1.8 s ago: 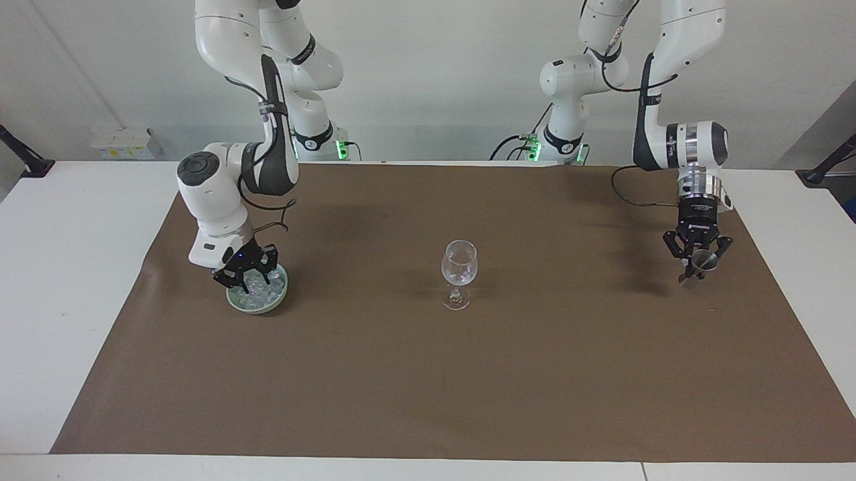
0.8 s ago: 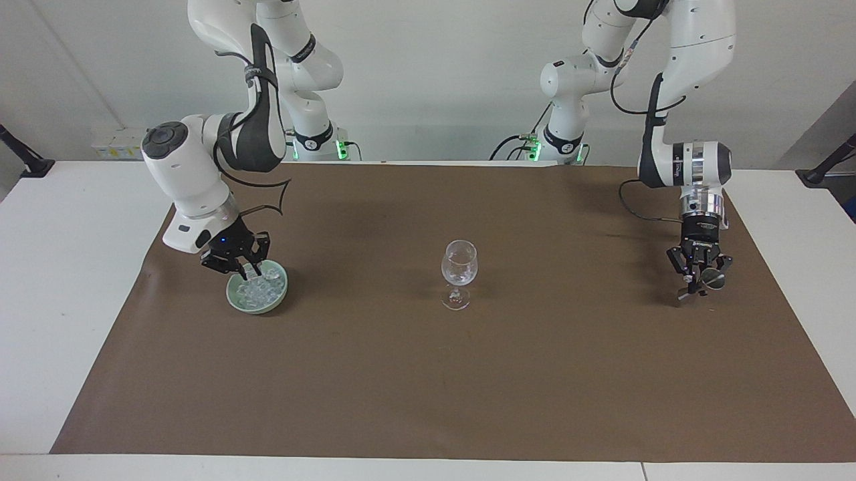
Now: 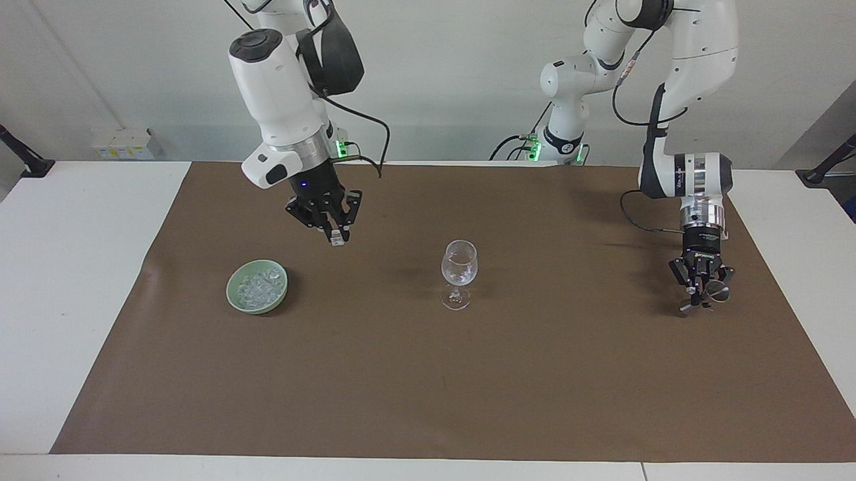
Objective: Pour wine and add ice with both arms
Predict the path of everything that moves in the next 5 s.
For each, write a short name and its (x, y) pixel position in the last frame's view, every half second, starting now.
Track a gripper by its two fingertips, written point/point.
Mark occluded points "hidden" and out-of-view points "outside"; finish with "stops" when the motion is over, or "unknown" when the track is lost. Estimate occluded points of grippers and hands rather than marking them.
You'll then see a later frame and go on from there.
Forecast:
clear ice cube: (337, 238) (399, 236) (451, 237) (459, 246) (457, 261) (460, 275) stops
robot's left gripper: (709, 307)/(699, 305) (710, 313)/(700, 311) (708, 314)/(699, 313) (707, 316)/(697, 315) (706, 318)/(696, 316) (703, 318)/(694, 317) (704, 320)/(695, 318) (703, 320)/(694, 318) (702, 320)/(693, 318) (705, 320)/(691, 318) (711, 320)/(685, 315)
robot's right gripper: (333, 239)/(345, 238) (406, 227)/(418, 226) (449, 240)/(461, 238) (454, 250)/(465, 248) (458, 252)/(471, 249) (445, 251)/(482, 243) (406, 248)/(450, 242) (316, 237)/(362, 239) (257, 211)/(304, 218) (209, 187)/(257, 193) (185, 176)/(233, 183)

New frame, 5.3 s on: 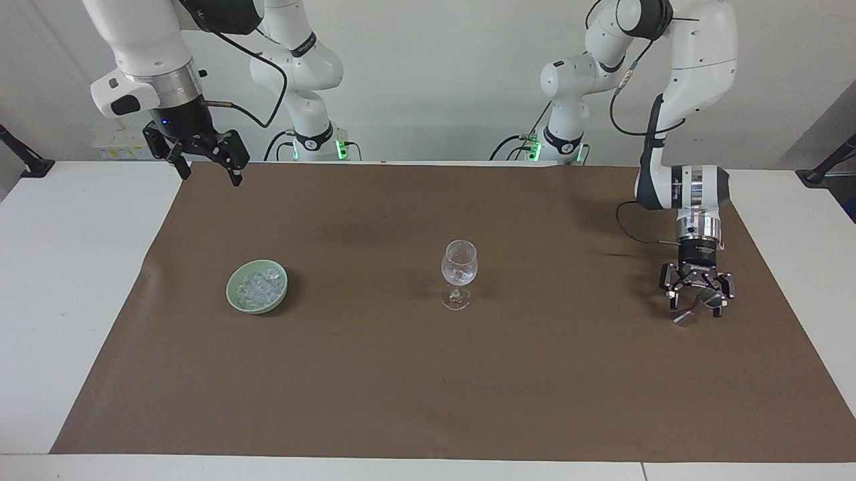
robot's left gripper: (719, 317)/(679, 310) (728, 313)/(687, 307) (731, 305)/(687, 300) (755, 295)/(703, 293) (768, 280)/(709, 279) (766, 267)/(723, 263) (748, 224)/(750, 212) (710, 189)/(741, 173) (706, 171)/(741, 156) (708, 167)/(743, 153) (688, 165)/(726, 152)
robot's right gripper: (188, 176)/(236, 182) (182, 171)/(231, 177) (190, 165)/(238, 169) stops

